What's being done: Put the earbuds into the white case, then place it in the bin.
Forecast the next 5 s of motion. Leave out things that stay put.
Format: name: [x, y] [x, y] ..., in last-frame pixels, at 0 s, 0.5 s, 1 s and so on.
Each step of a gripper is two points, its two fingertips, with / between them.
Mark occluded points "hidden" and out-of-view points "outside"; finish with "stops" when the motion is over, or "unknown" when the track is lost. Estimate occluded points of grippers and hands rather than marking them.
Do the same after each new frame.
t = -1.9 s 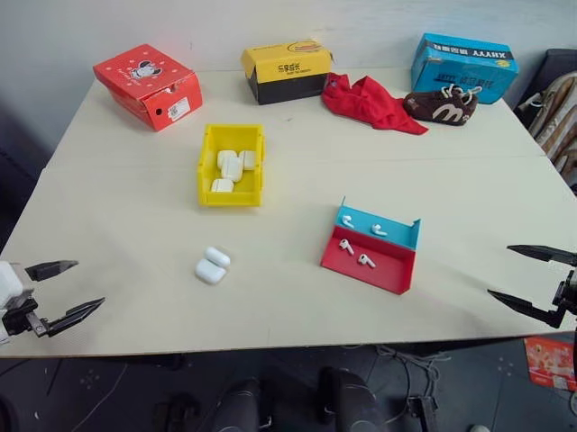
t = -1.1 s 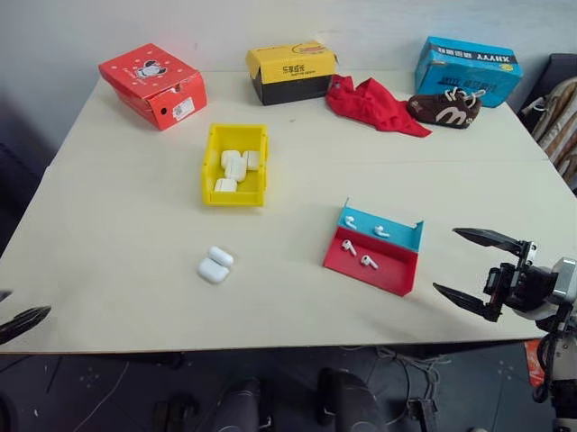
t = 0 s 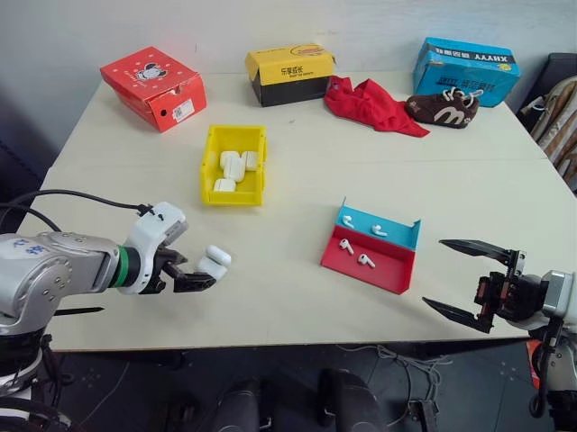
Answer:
white earbud case: [213, 265] [218, 262] [219, 258] [258, 251] [295, 251] [292, 254] [293, 262] [293, 266] [289, 266] [286, 264] [289, 260]
white earbud: [366, 260] [371, 262] [374, 263] [377, 263] [374, 262] [376, 263] [378, 264] [376, 263] [375, 263] [374, 263] [372, 250]
white earbud: [379, 230] [384, 232] [388, 234] [390, 234] [388, 233] [390, 233] hidden hidden hidden hidden hidden
left gripper: [195, 262]/[216, 280] [206, 258]/[232, 274] [207, 257]/[231, 268] [253, 241]/[269, 271] [295, 233]/[306, 280] [293, 236]/[302, 284] [294, 244]/[304, 291] [294, 249]/[304, 296] [291, 249]/[299, 295] [288, 247]/[296, 293] [291, 243]/[299, 289]
right gripper: [439, 241]/[422, 298] [430, 226]/[409, 287] [427, 229]/[407, 290] [481, 263]/[454, 313] [528, 290]/[494, 329] [435, 264]/[410, 301] [386, 255]/[374, 272] [376, 256]/[369, 267] [374, 256]/[366, 266] [375, 258]/[368, 267] [373, 244]/[367, 252]

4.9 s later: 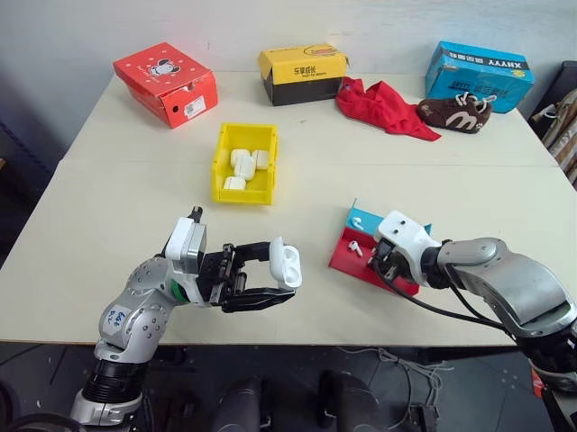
white earbud case: [286, 264] [303, 243] [315, 224] [319, 214] [322, 213] [323, 215] [322, 225] [293, 229] [278, 234] [281, 242] [283, 247]
white earbud: [373, 263] [369, 196] [354, 165] [334, 181] [336, 191] [336, 197] [331, 215] [299, 220] [283, 225] [285, 233] [287, 238]
left gripper: [288, 247]/[296, 293] [302, 227]/[313, 274] [312, 210]/[325, 258] [316, 202]/[330, 247] [319, 203]/[333, 246] [320, 205]/[333, 247] [321, 213]/[333, 257] [292, 219]/[303, 259] [278, 221]/[288, 261] [281, 230]/[291, 269] [282, 235]/[294, 274]
right gripper: [374, 258]/[369, 266] [370, 185]/[362, 197] [354, 148]/[345, 166] [333, 164]/[325, 184] [334, 175]/[327, 194] [334, 182]/[327, 201] [344, 176]/[331, 221] [469, 228]/[443, 269] [536, 248]/[502, 278] [444, 224]/[429, 243] [387, 214]/[385, 227]

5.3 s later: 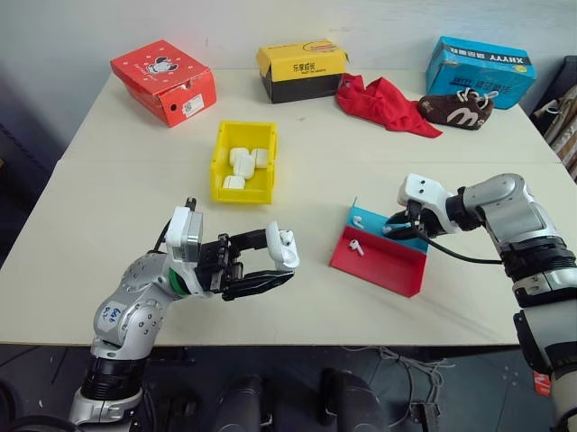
white earbud case: [283, 247] [281, 246] [283, 235] [303, 189] [318, 177] [321, 175] [321, 172] [312, 192] [299, 238] [307, 242] [284, 228]
white earbud: [287, 237] [285, 236] [287, 225] [307, 178] [322, 166] [324, 164] [325, 161] [324, 158] hidden hidden hidden
white earbud: [389, 231] [386, 229] [385, 210] [364, 146] [343, 159] [342, 165] [340, 169] [325, 198] [307, 245] hidden hidden
left gripper: [282, 234]/[295, 273] [281, 233]/[294, 272] [283, 223]/[295, 262] [300, 181]/[318, 214] [314, 170]/[335, 200] [316, 169]/[339, 197] [318, 166]/[341, 195] [308, 184]/[326, 214] [297, 224]/[306, 258] [306, 227]/[314, 262] [280, 214]/[292, 244]
right gripper: [386, 221]/[383, 235] [382, 224]/[380, 232] [383, 204]/[381, 212] [365, 132]/[362, 139] [344, 141]/[341, 148] [343, 151]/[339, 159] [343, 160]/[338, 169] [343, 190]/[337, 205] [341, 225]/[337, 243] [315, 241]/[314, 245] [389, 241]/[381, 250]

